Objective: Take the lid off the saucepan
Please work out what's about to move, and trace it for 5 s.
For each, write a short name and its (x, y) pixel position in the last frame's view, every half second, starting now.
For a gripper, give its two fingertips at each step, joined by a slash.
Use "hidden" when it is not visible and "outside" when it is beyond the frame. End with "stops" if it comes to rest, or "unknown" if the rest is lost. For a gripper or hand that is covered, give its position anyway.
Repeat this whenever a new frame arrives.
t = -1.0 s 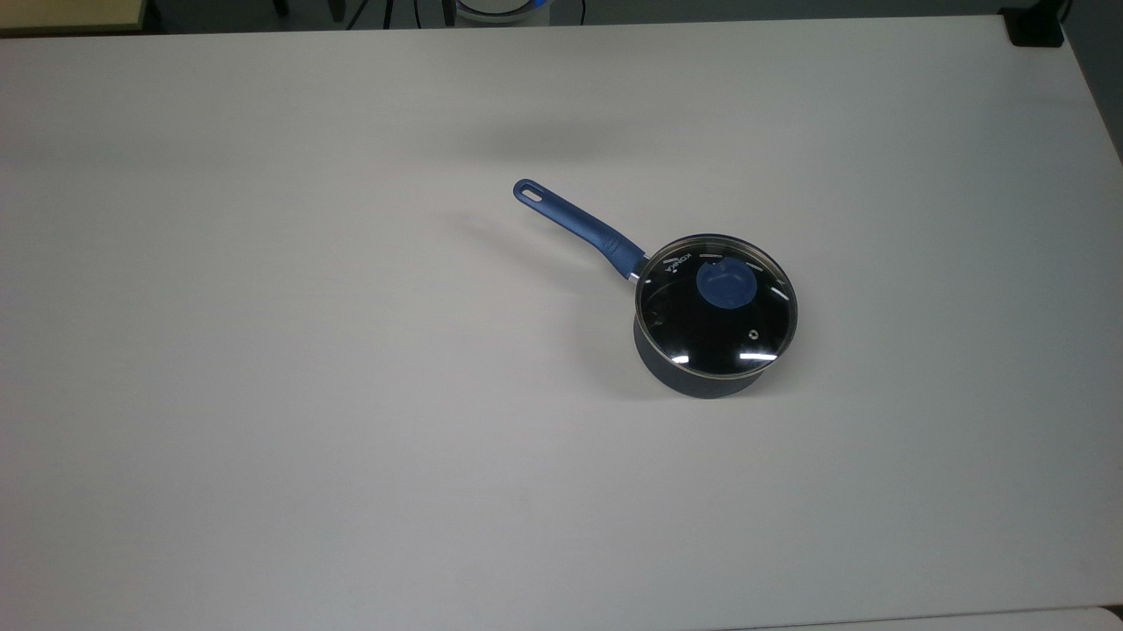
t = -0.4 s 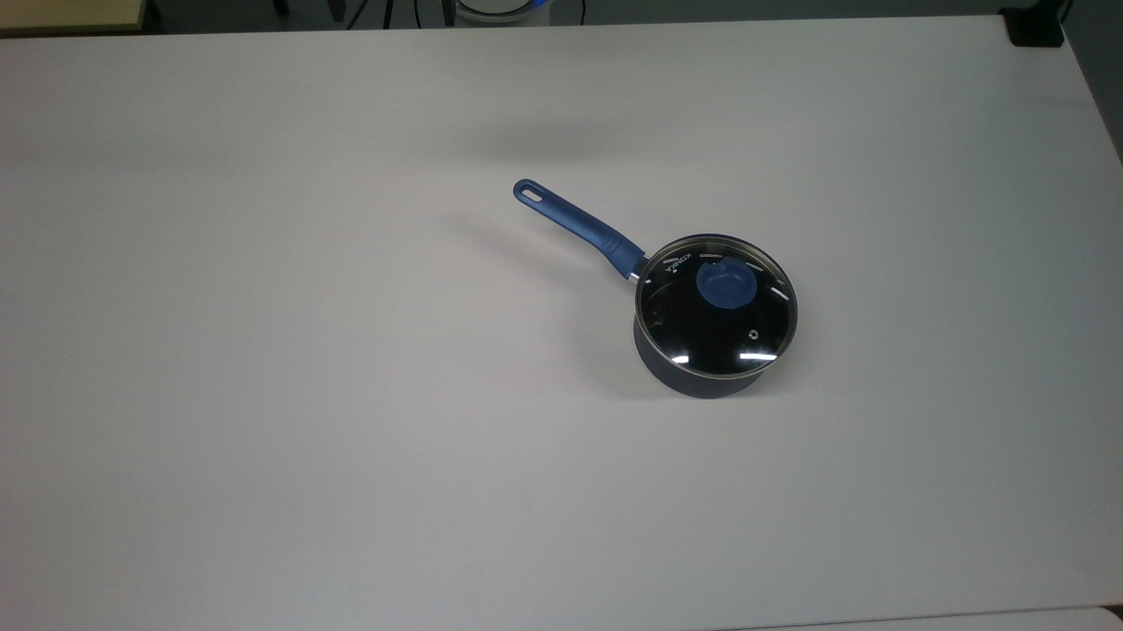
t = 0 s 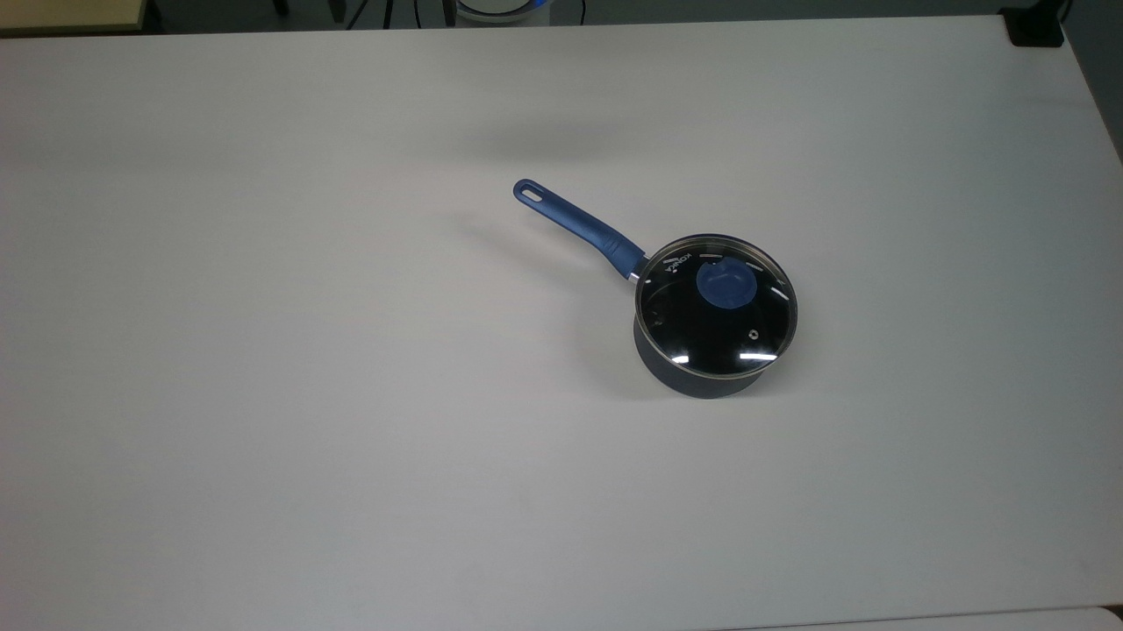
glass lid with blue knob: (716, 305) (716, 305) (716, 305) (716, 305) (716, 305) (739, 300) (709, 262) (446, 117) (391, 169) (409, 196) (402, 203)
gripper: (346, 18)/(448, 21) (435, 102)/(532, 86) (630, 219)/(716, 209) (682, 281)/(770, 284) (696, 290)/(779, 292) (708, 297)/(763, 300) (668, 245)/(727, 250) (408, 110)/(465, 102) (361, 167)/(408, 158) (373, 188)/(422, 185) (343, 168)/(421, 174)

